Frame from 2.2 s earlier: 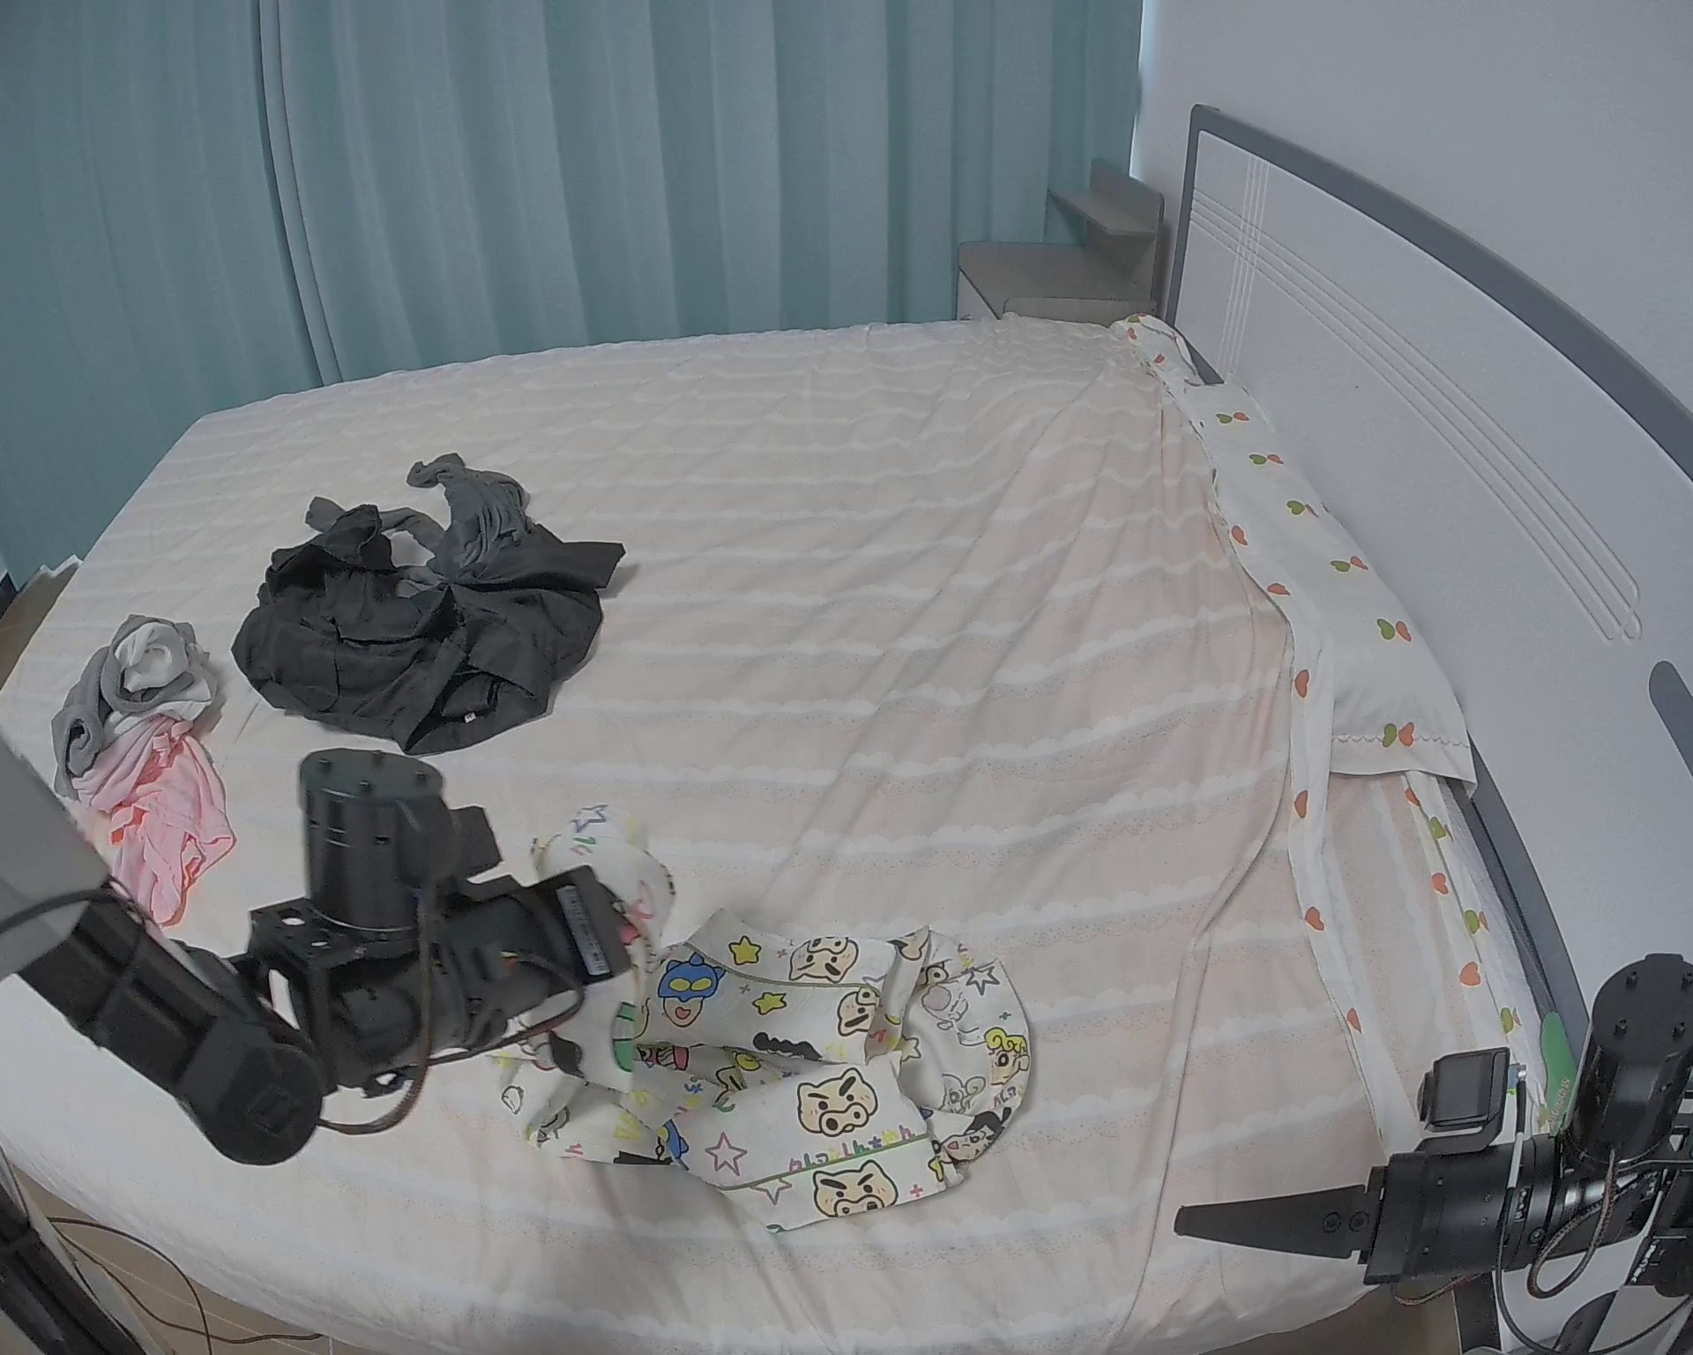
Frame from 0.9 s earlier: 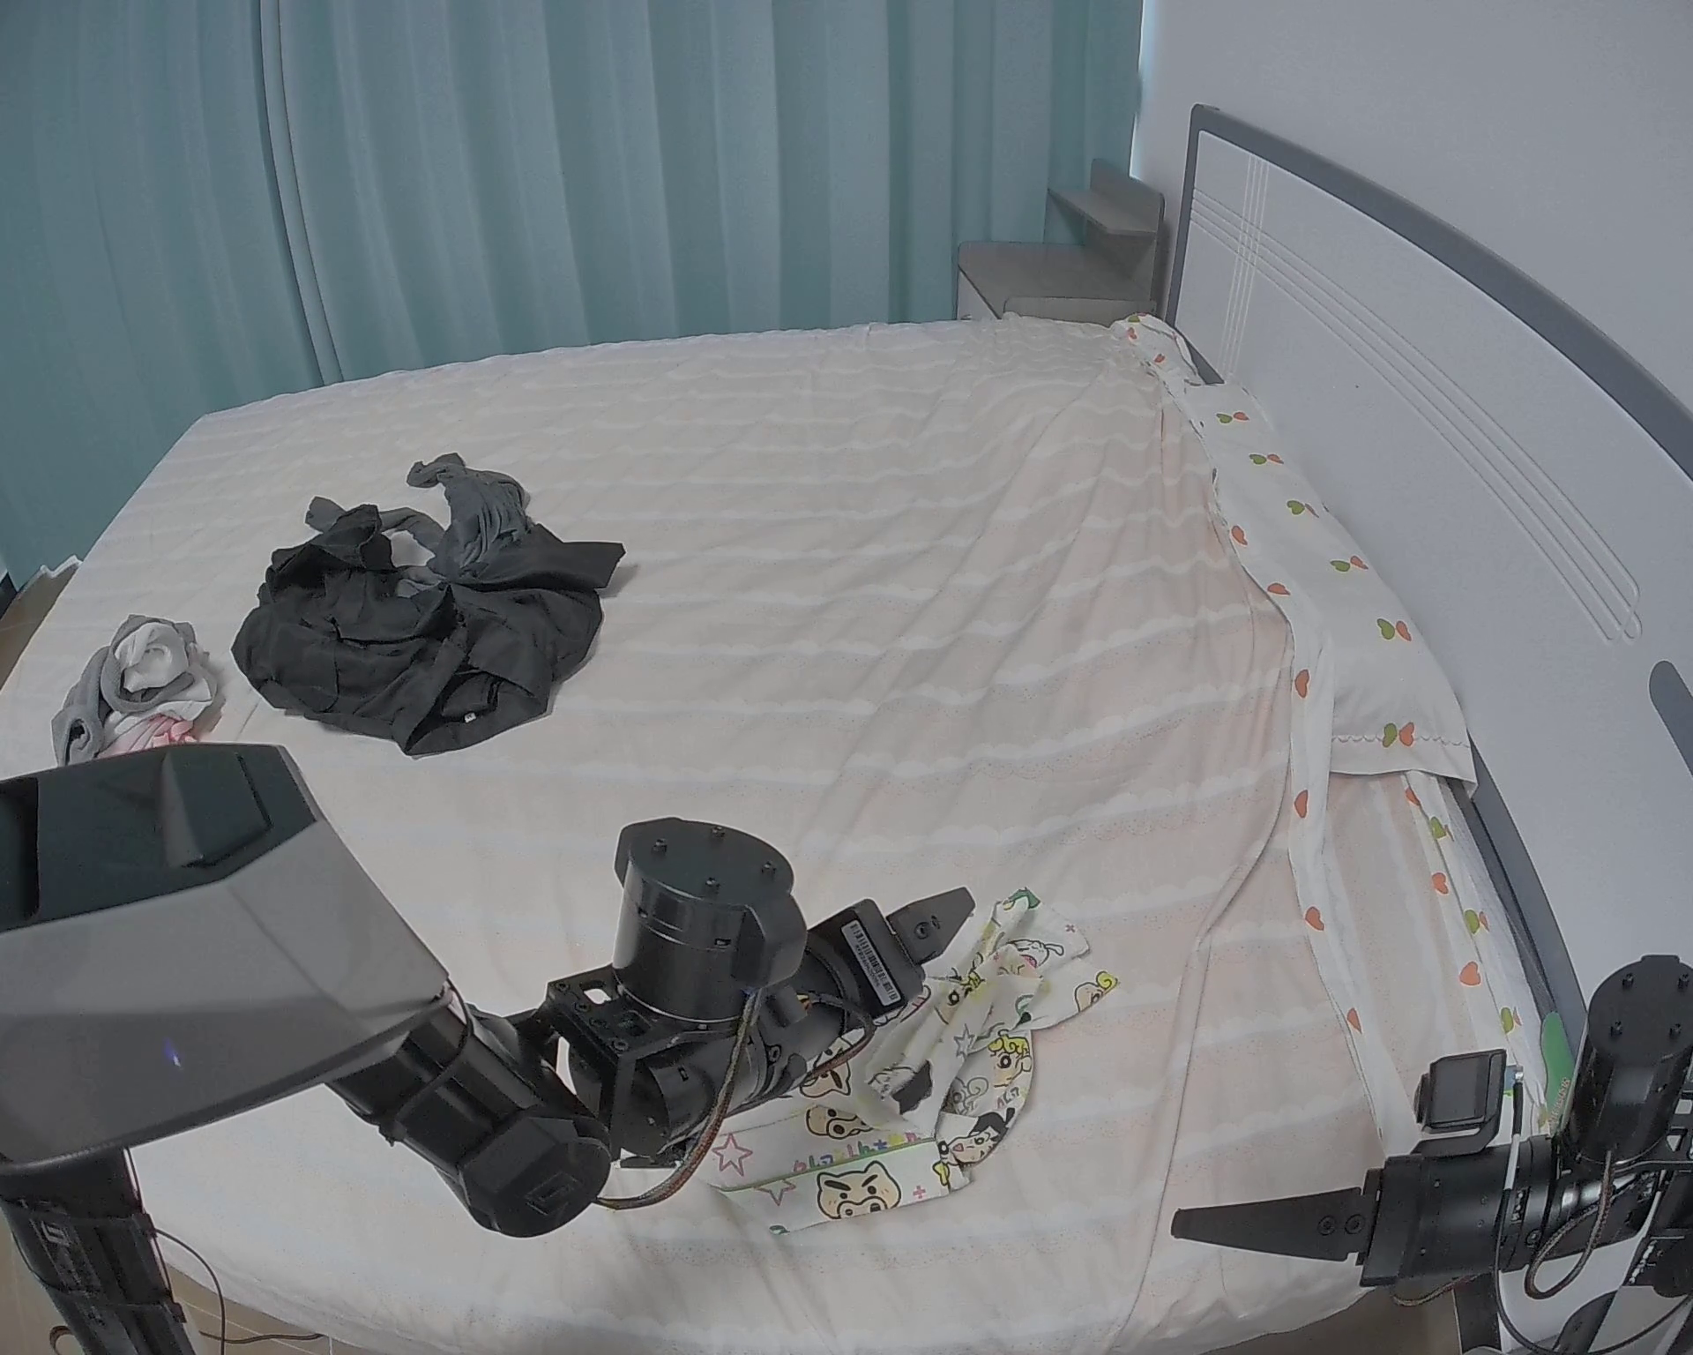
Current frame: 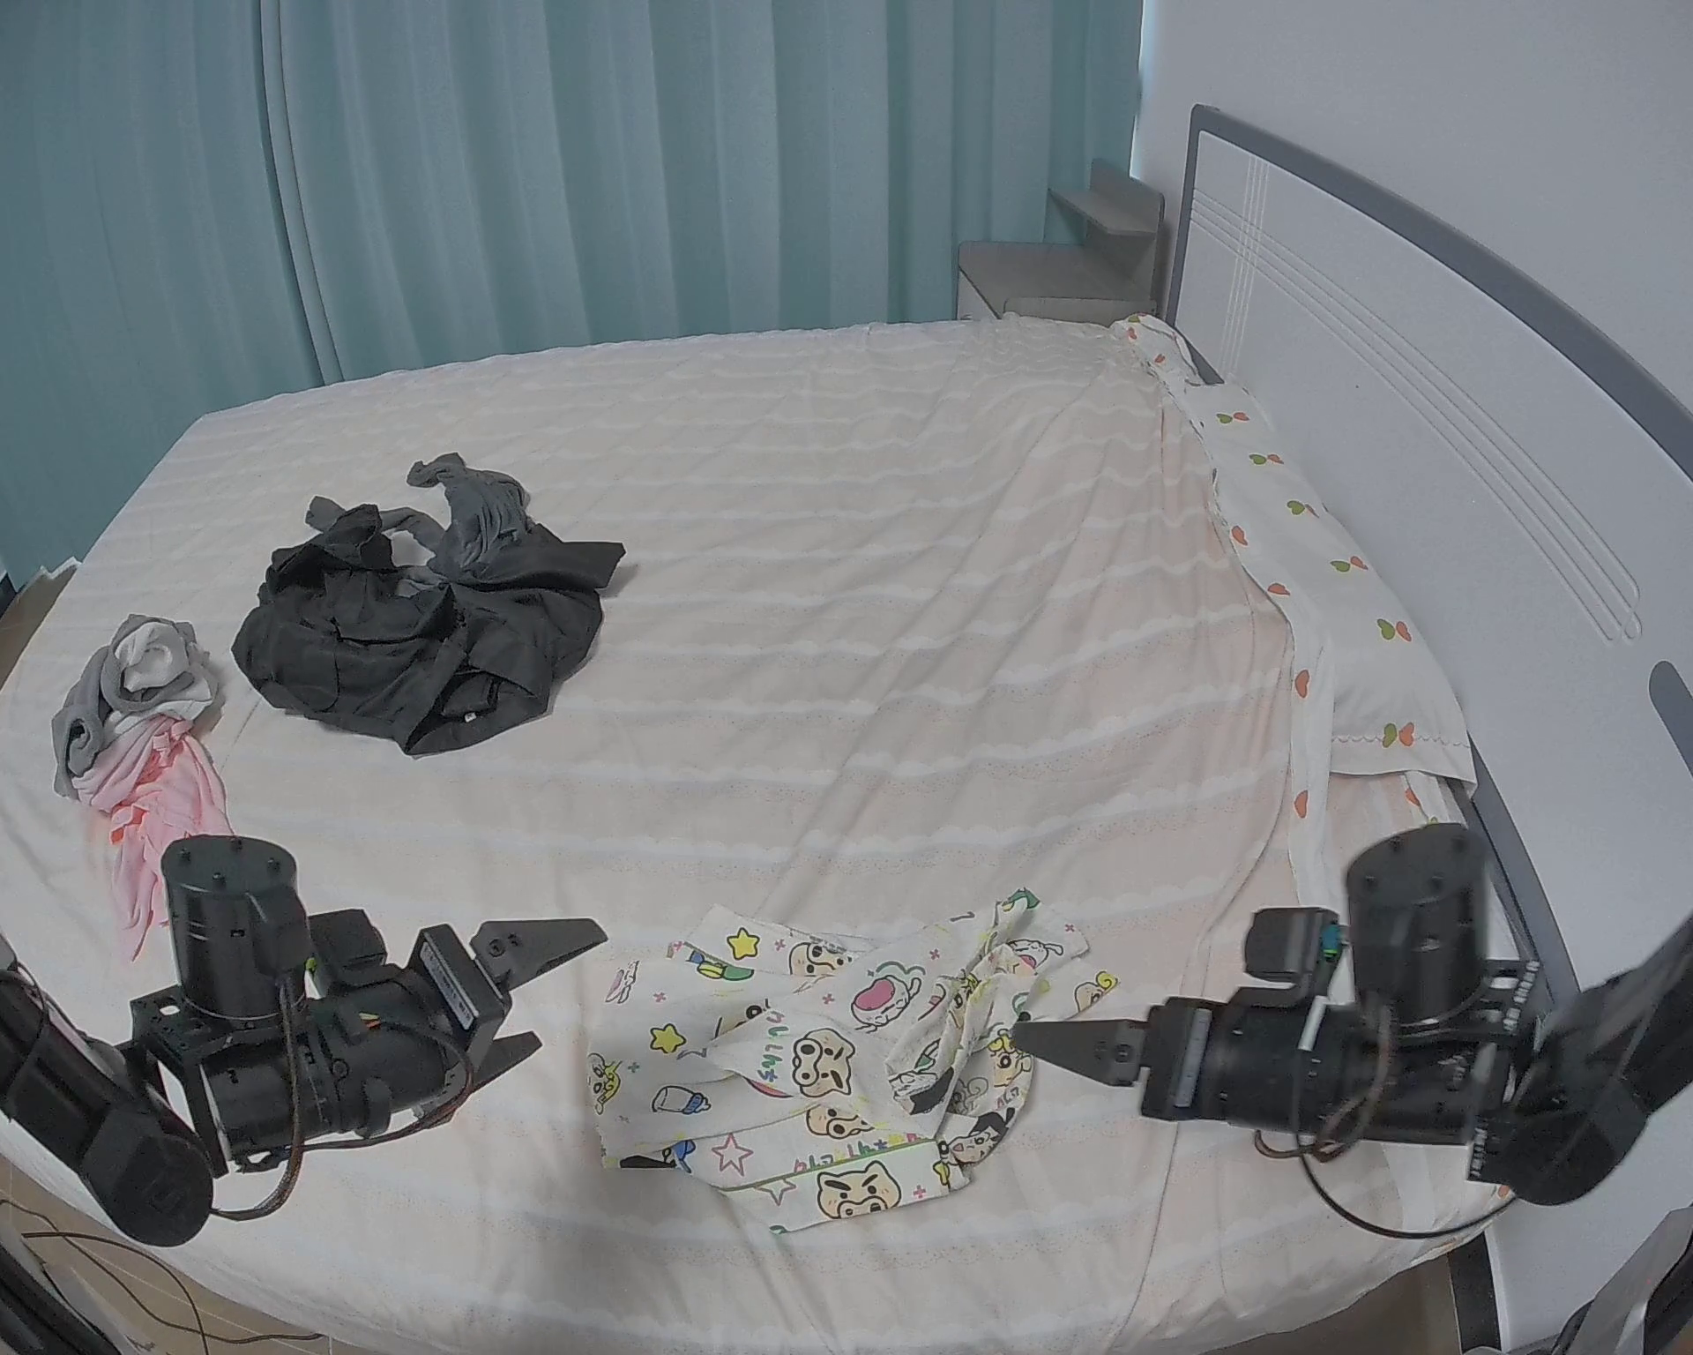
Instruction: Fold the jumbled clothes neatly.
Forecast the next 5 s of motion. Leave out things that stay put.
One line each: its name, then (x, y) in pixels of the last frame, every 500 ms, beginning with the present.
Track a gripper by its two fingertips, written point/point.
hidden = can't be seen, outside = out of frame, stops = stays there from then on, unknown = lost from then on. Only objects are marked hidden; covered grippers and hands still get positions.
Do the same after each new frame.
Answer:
robot's left gripper: (525, 1040)/(581, 937) (526, 1072)/(574, 973) (531, 1099)/(578, 1006) (532, 1102)/(580, 1010) stops
robot's right gripper: (1001, 1017)/(1118, 1028) (915, 1035)/(1062, 1010) (867, 1045)/(1016, 1010) (921, 1072)/(970, 1059) (976, 1040)/(984, 1039) (1011, 1052)/(1018, 1052) (1069, 1127)/(1076, 1127) (1032, 1112)/(1148, 1119) (1019, 912)/(1133, 944) (943, 927)/(1058, 944) (938, 958)/(1051, 969)

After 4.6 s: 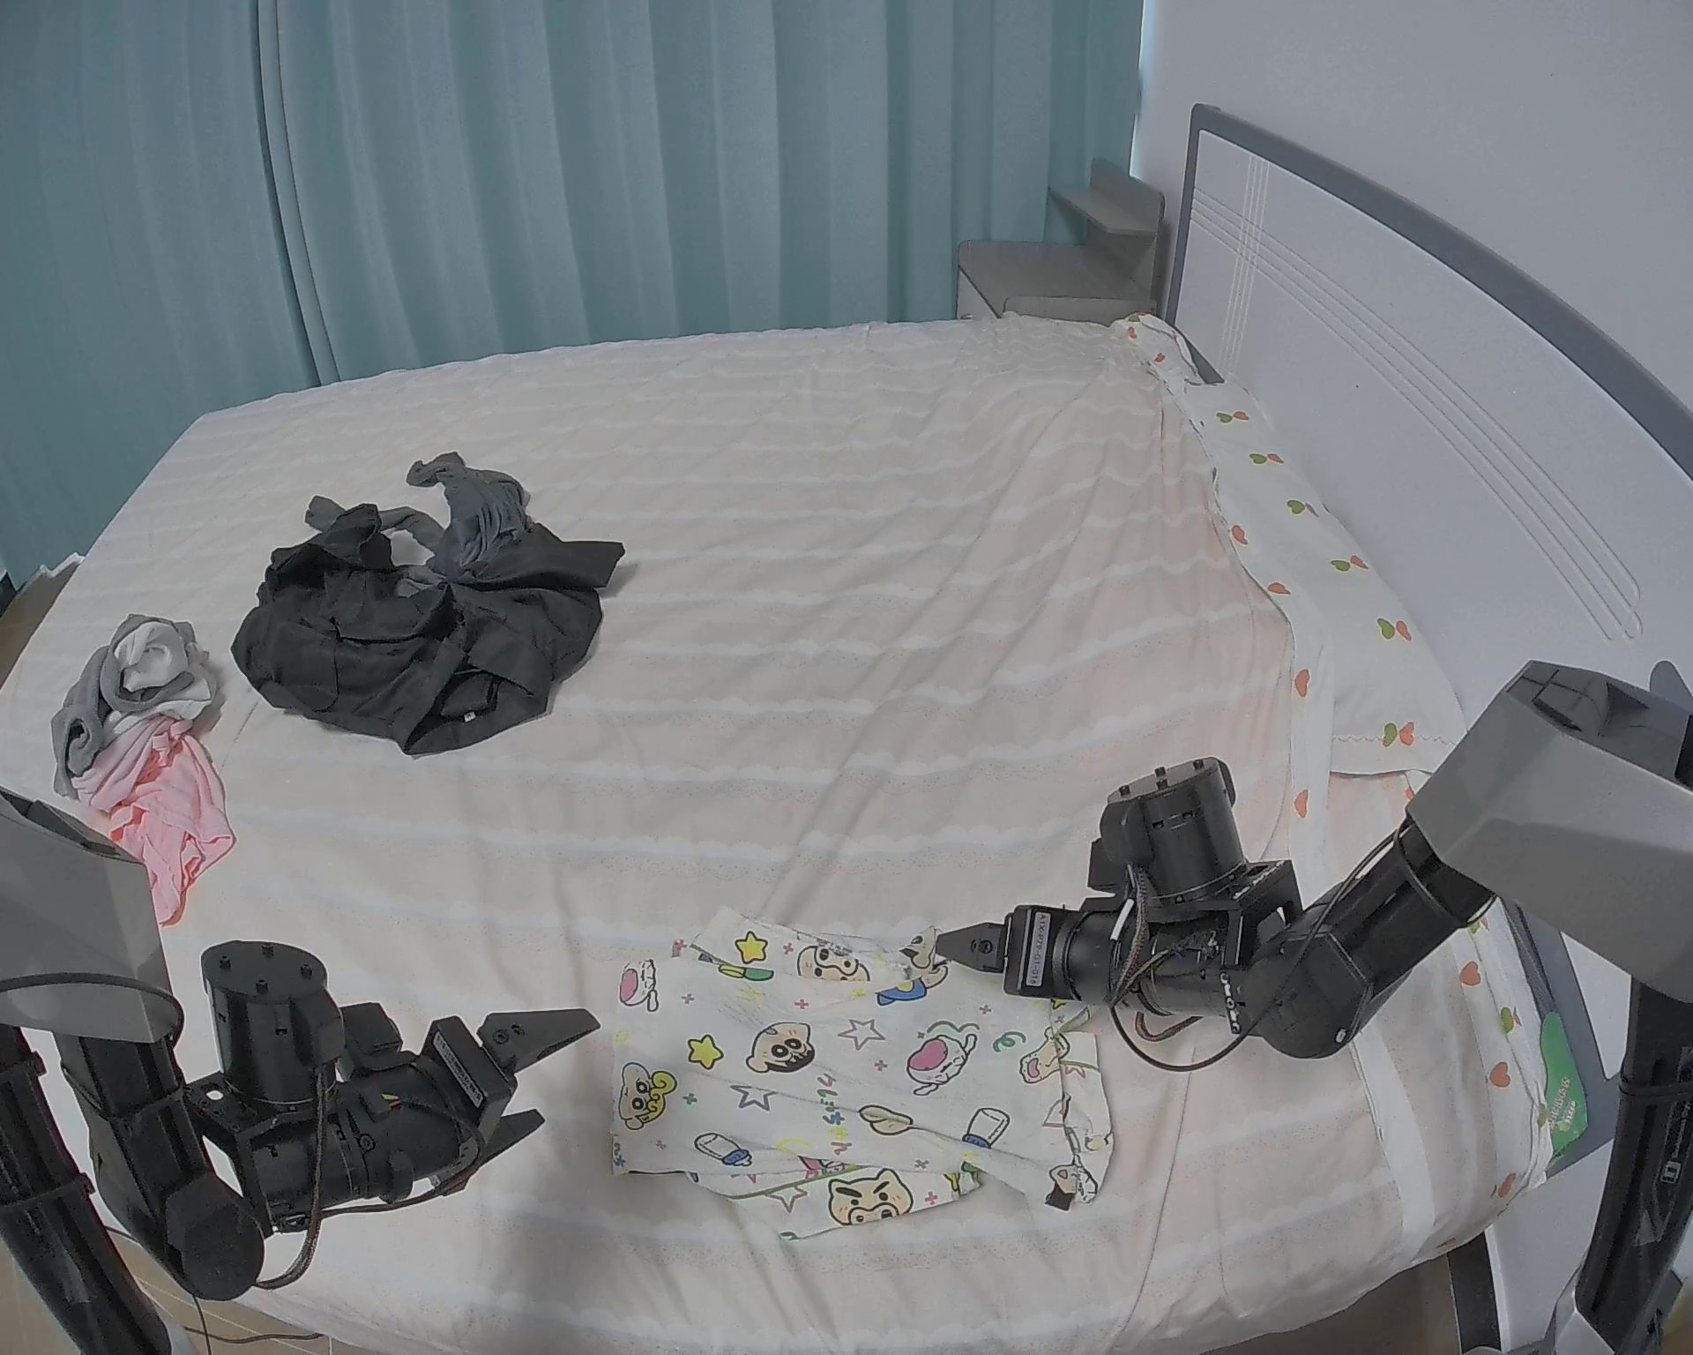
robot's right gripper: (939, 935)/(1054, 949) (937, 957)/(1050, 968) (949, 949)/(1018, 959) (1026, 901)/(1030, 903) (1054, 861)/(1058, 863) (1043, 847)/(1053, 852) (1032, 860)/(1118, 904) (1025, 965)/(1112, 1004) (980, 1044)/(1076, 1067) (1020, 1064)/(1027, 1065) (1083, 1054)/(1087, 1055)

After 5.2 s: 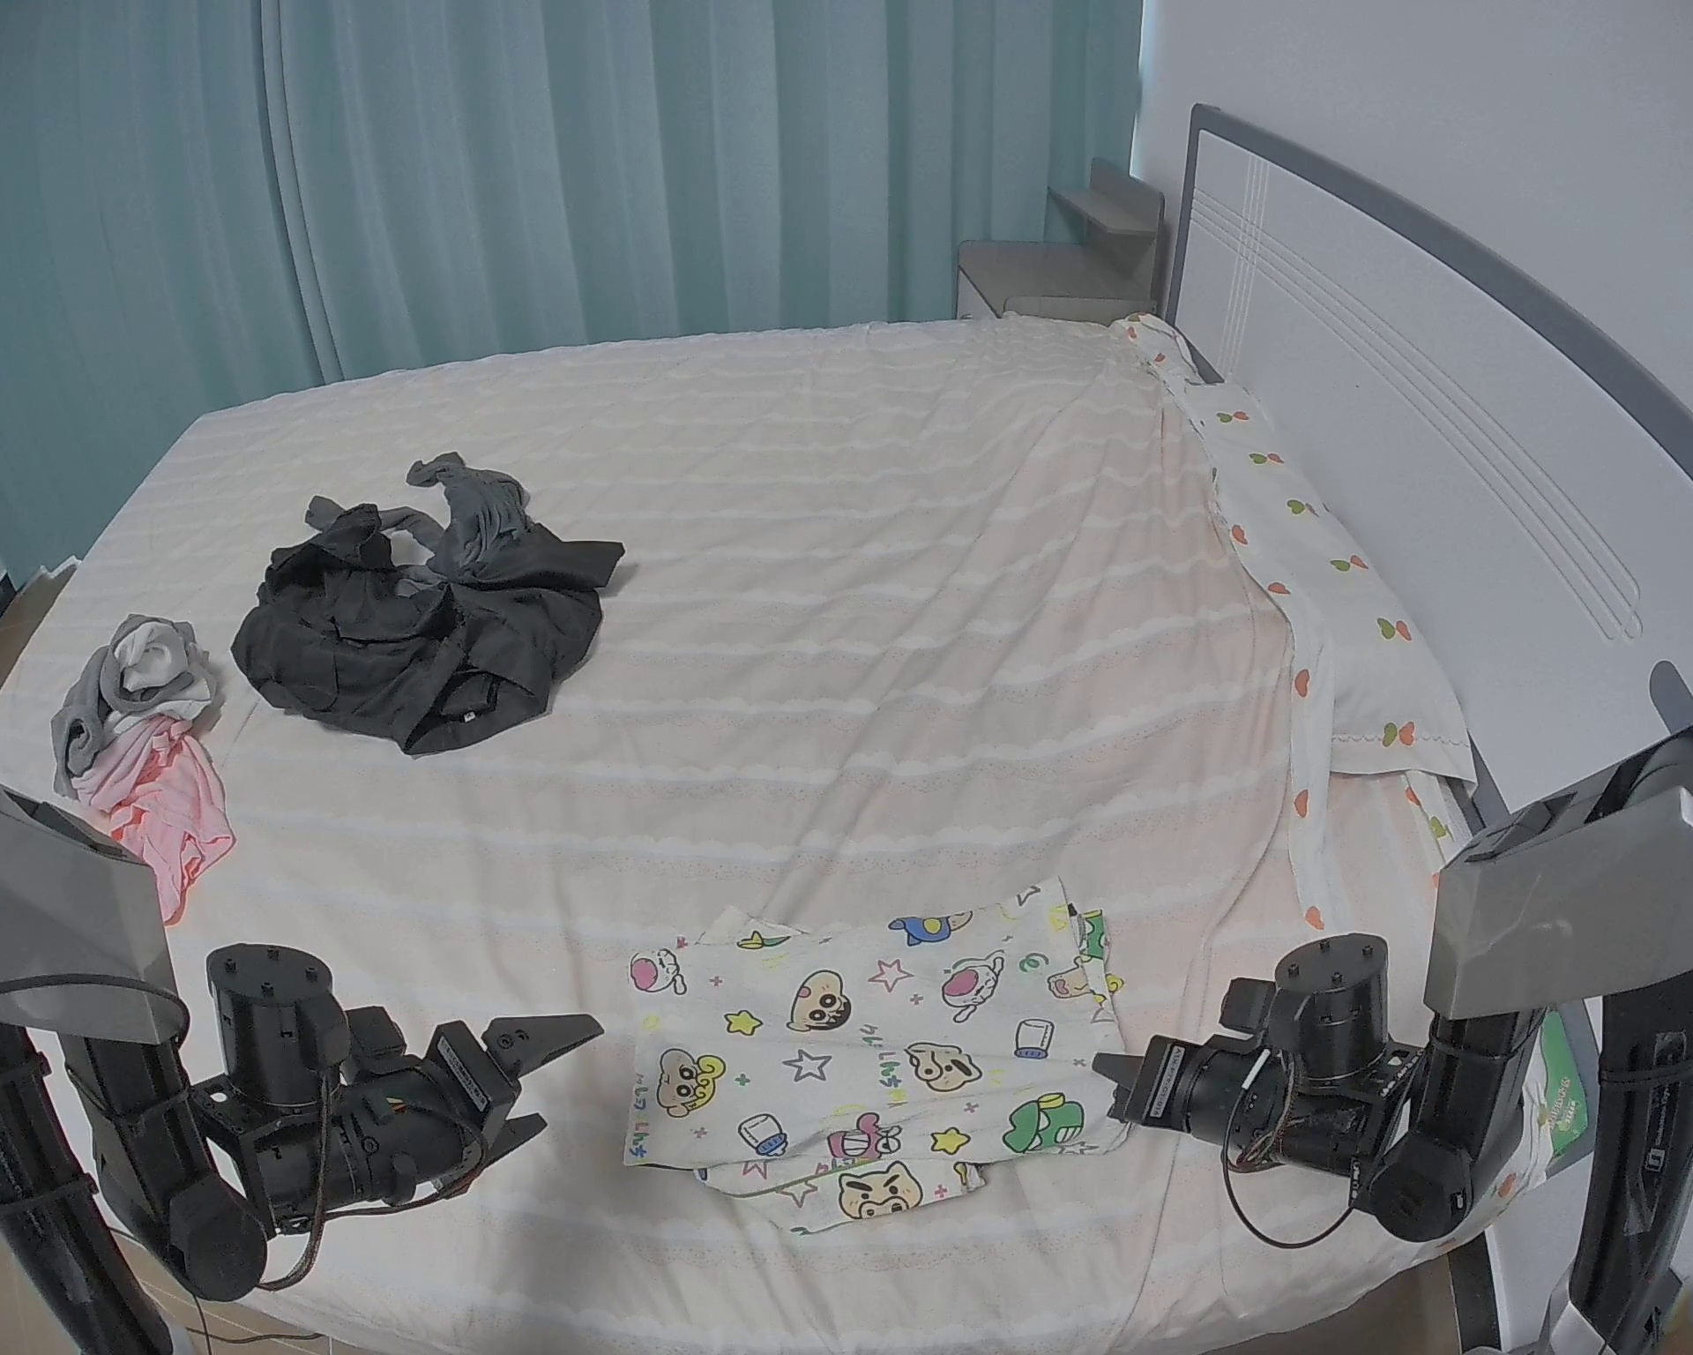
robot's left gripper: (538, 1115)/(589, 1025) (522, 1104)/(579, 1018) (576, 1035)/(653, 963) (614, 1049)/(702, 1001) (657, 1049)/(742, 1005) (675, 1056)/(757, 1015) (684, 1066)/(764, 1030) (718, 1051)/(722, 1049) (708, 1049)/(713, 1047) stops
robot's right gripper: (1099, 1044)/(1103, 1045) (1095, 1064)/(1132, 1069) (1059, 996)/(1148, 1012) (1022, 982)/(1114, 999) (993, 993)/(1084, 1006) (972, 1008)/(1064, 1016) (951, 1026)/(1041, 1029) (996, 1034)/(1001, 1034) (1000, 1021)/(1006, 1021) (1012, 1004)/(1017, 1005) (1010, 1007)/(1015, 1007)

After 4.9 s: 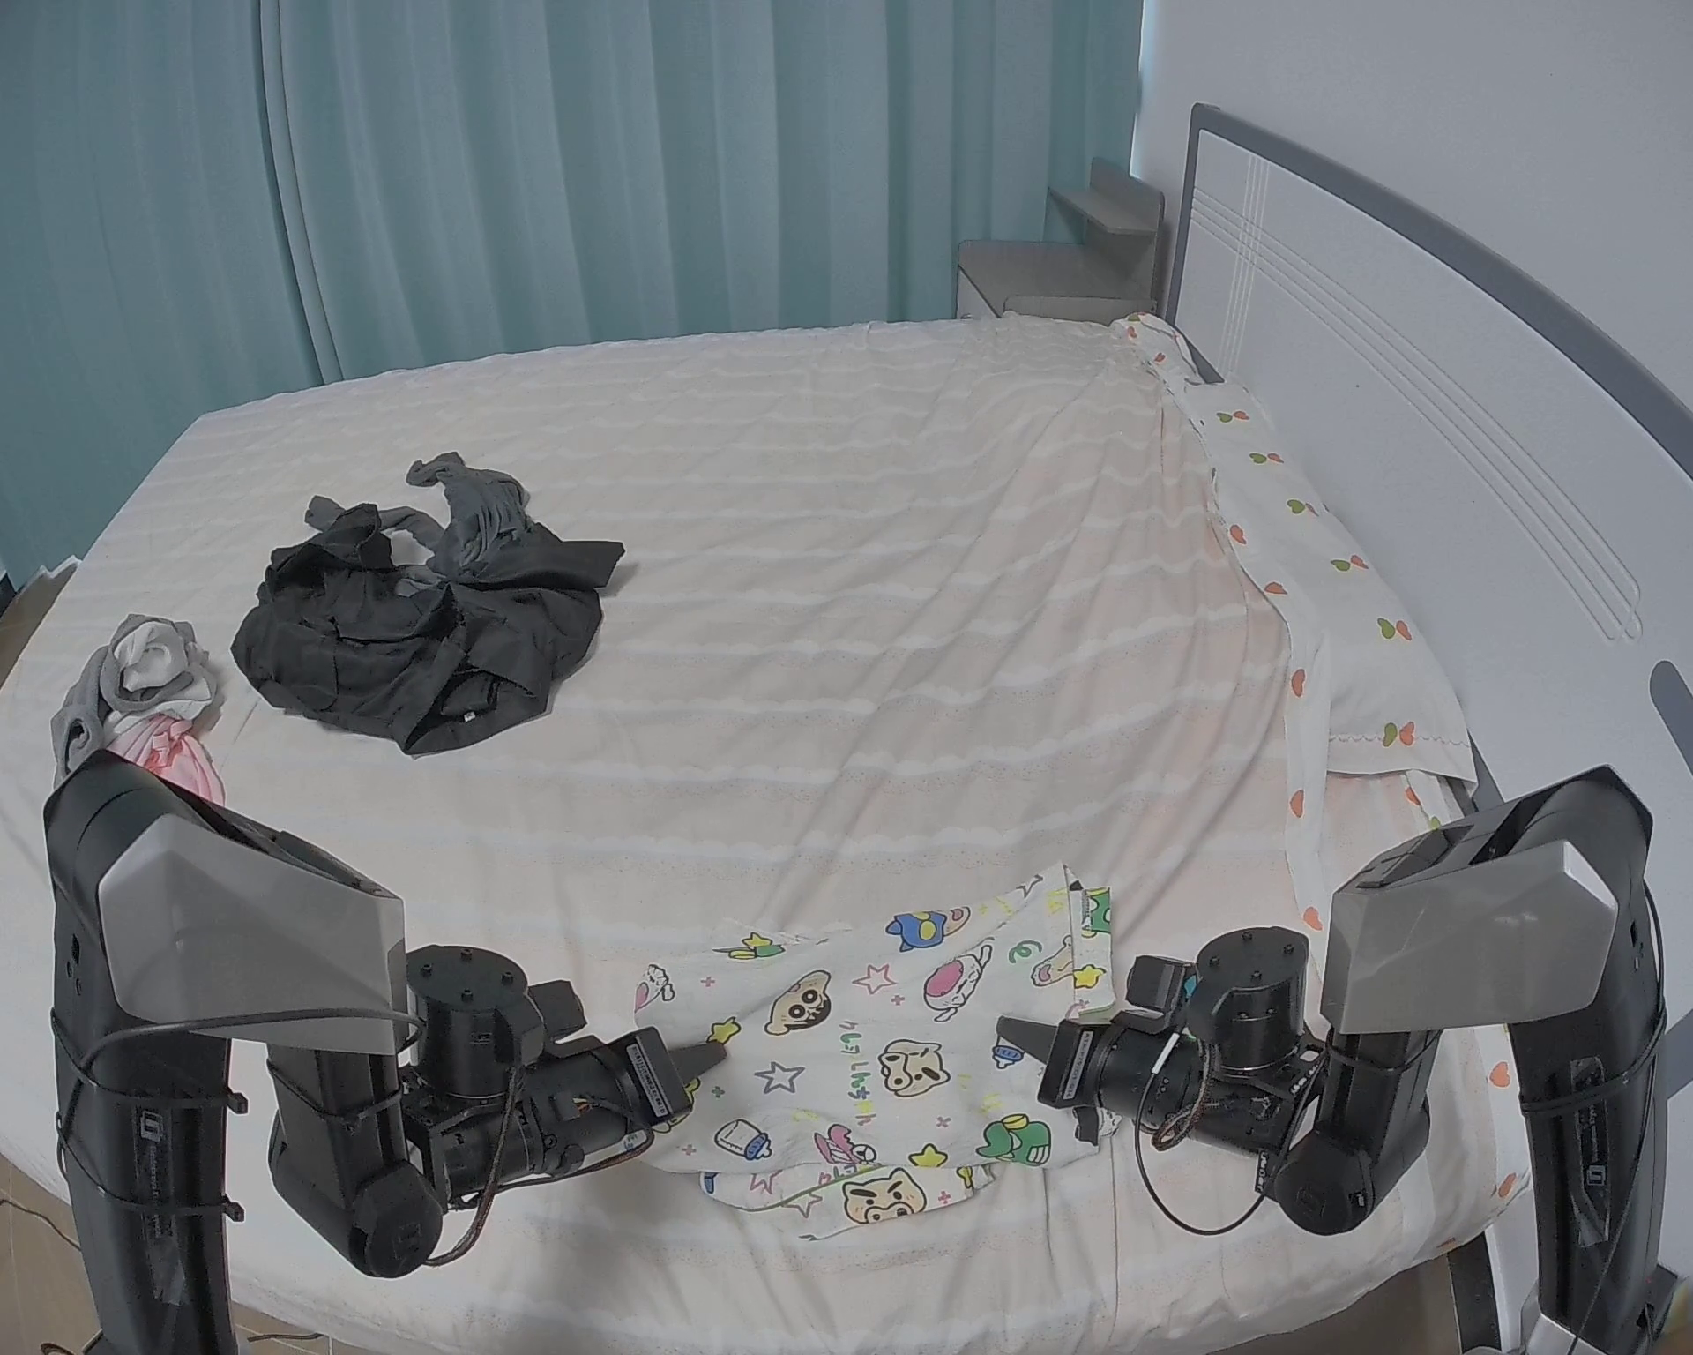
white cartoon-print shirt: (876, 1051) (877, 1056) (879, 1061) (881, 1067) (780, 1044) (679, 1021) (590, 1001) (554, 994) (517, 986) (495, 982) (495, 982)
robot's left gripper: (703, 1044)/(708, 1042) (701, 1044)/(706, 1042) (702, 1045)/(706, 1043) (701, 1050)/(706, 1048) (651, 1049)/(656, 1047) (525, 1004)/(530, 1003) (373, 945)/(378, 944) (328, 939)/(333, 938) (305, 952)/(373, 927) (280, 909)/(344, 882) (246, 810)/(313, 776)
robot's right gripper: (1010, 1007)/(1016, 1007) (1009, 1008)/(1014, 1008) (1007, 1008)/(1013, 1008) (965, 1011)/(1056, 1010) (1021, 966)/(1107, 975) (1027, 964)/(1112, 974) (1024, 969)/(1110, 979) (1023, 971)/(1109, 981) (1036, 952)/(1121, 963) (1094, 938)/(1185, 952) (1177, 892)/(1266, 915)

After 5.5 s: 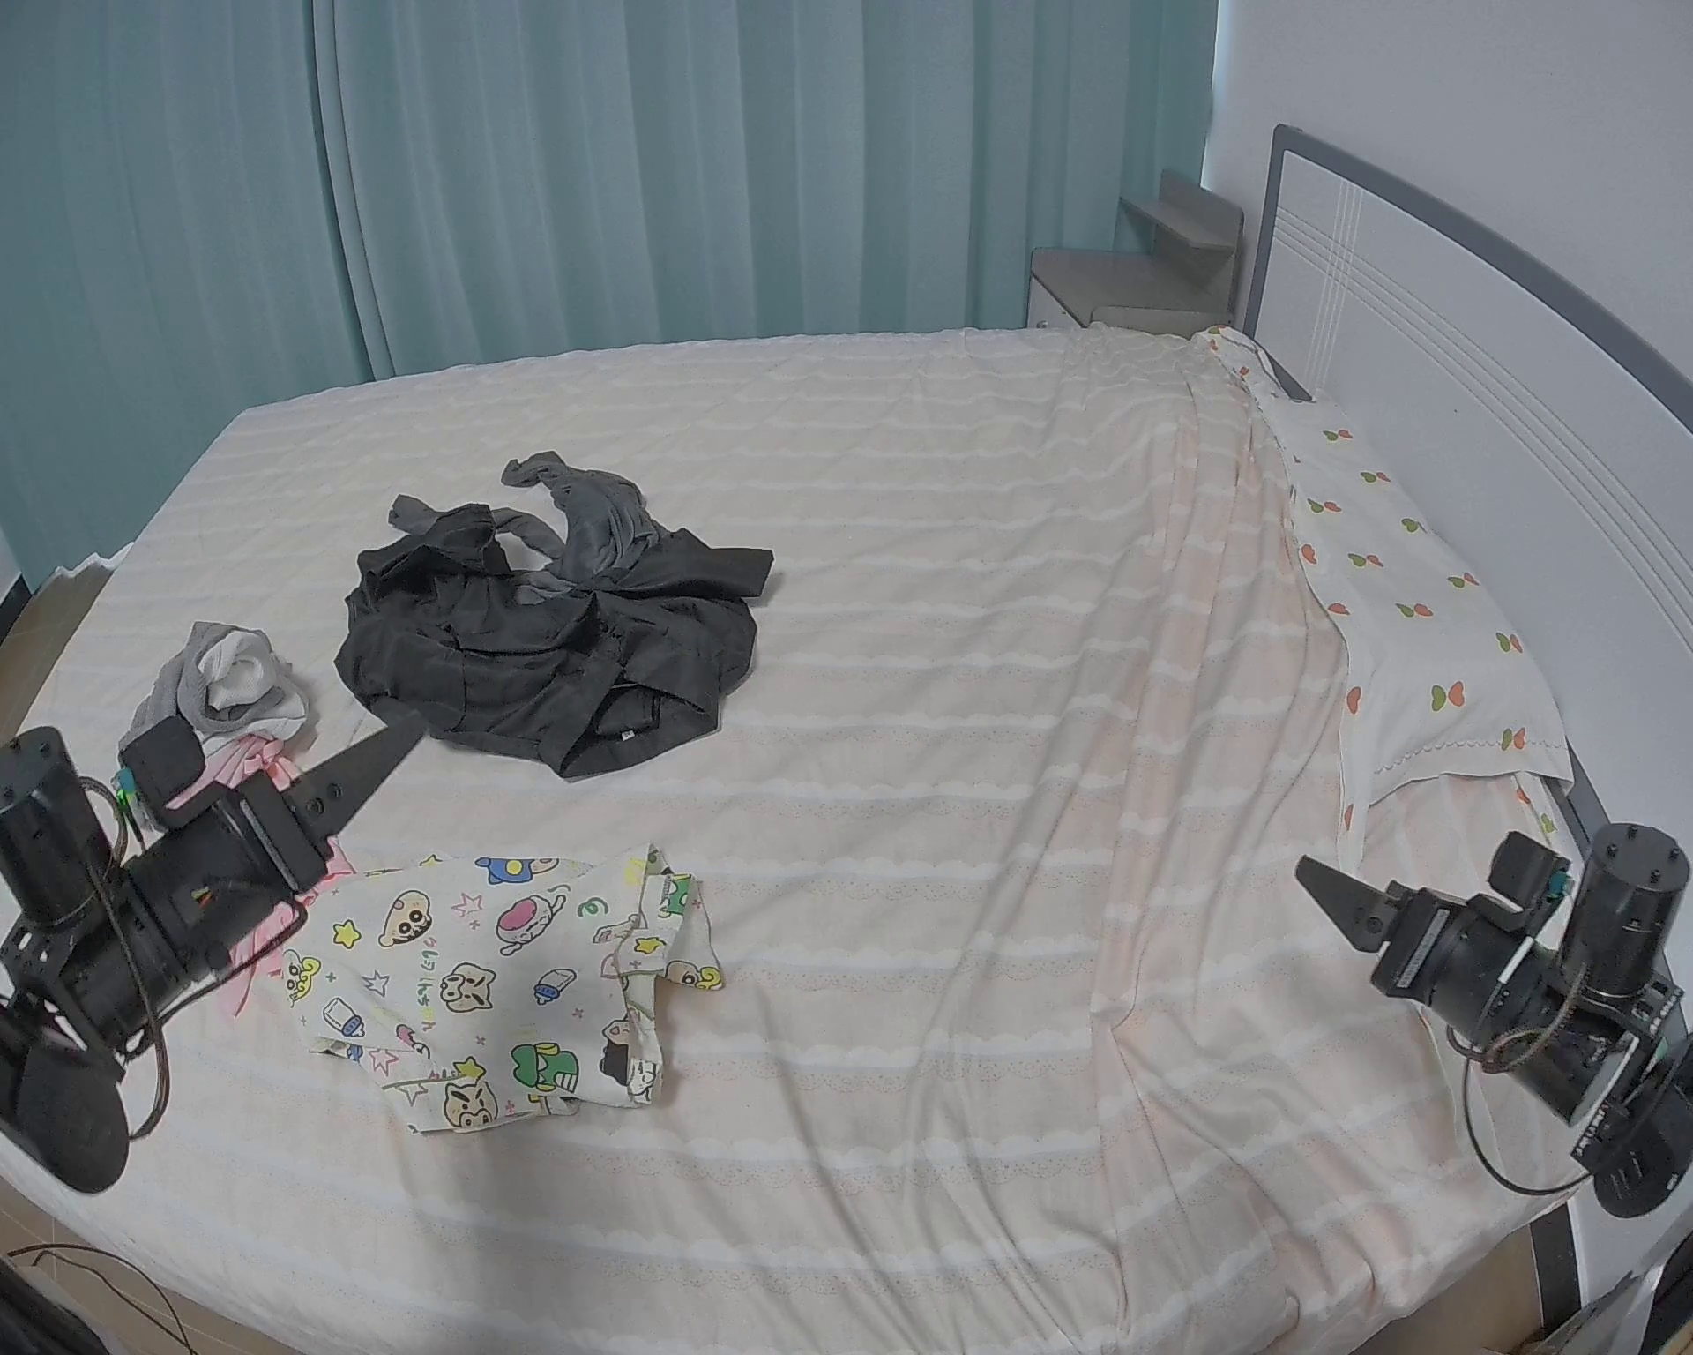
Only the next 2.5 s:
robot's left gripper: (348, 772)/(409, 740) (313, 970)/(365, 1007) (186, 1156)/(280, 1258) (119, 1144)/(240, 1230) (87, 1139)/(200, 1196) (73, 1134)/(190, 1197)
robot's right gripper: (1326, 854)/(1409, 881) (1474, 984)/(1560, 977) (1603, 1072)/(1672, 1045) (1590, 1122)/(1678, 1073) stops

